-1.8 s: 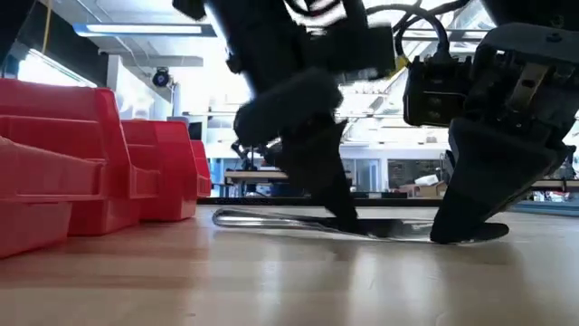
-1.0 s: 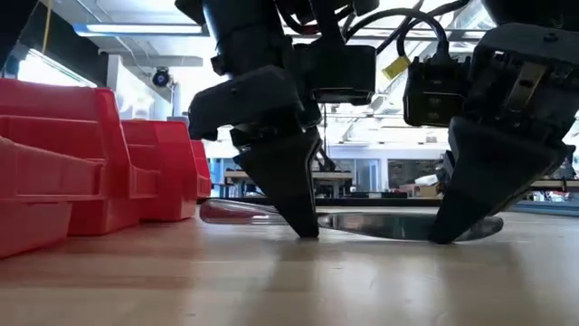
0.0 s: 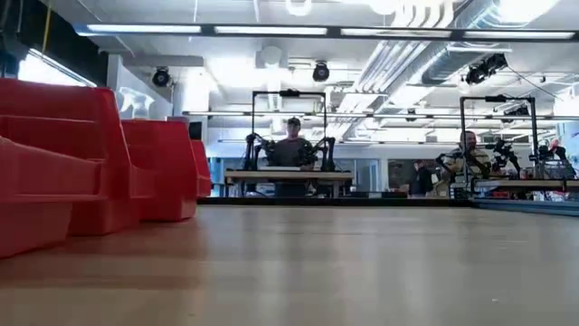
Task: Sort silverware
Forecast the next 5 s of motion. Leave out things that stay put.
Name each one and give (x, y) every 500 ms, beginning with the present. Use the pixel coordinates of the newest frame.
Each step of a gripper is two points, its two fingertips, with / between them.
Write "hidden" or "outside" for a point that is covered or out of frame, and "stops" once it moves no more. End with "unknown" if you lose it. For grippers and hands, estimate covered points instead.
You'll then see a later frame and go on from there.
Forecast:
red plastic bin: (38, 194) (38, 194) (38, 194) (38, 194) (37, 194) (33, 195) (31, 195) (27, 195) (24, 195) (27, 192) (41, 180)
red plastic bin: (71, 159) (71, 159) (71, 159) (70, 159) (67, 159) (61, 158) (60, 158) (62, 157) (62, 157) (66, 157) (85, 162)
right gripper: outside outside (385, 53)/(396, 61) (261, 144)/(266, 159) (189, 162)/(194, 163) (183, 119)/(188, 120) outside outside (217, 135)/(224, 134) (202, 174)/(207, 172) (247, 78)/(253, 79)

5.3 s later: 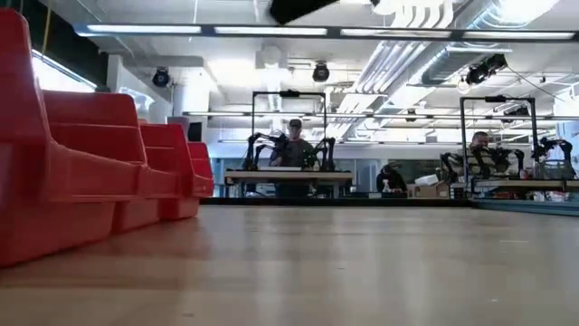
left gripper: outside outside outside outside outside (130, 21)/(127, 18) (143, 55)/(139, 50) (142, 69)/(139, 65) (143, 76)/(139, 72) (144, 82)/(140, 78) (144, 84)/(140, 81)
right gripper: (274, 20)/(280, 23) outside outside (421, 85)/(425, 90) (388, 66)/(391, 70) (403, 77)/(406, 81) (419, 93)/(420, 97) (426, 102)/(428, 108) (443, 86)/(445, 96) (460, 70)/(461, 84) (467, 64)/(468, 80)

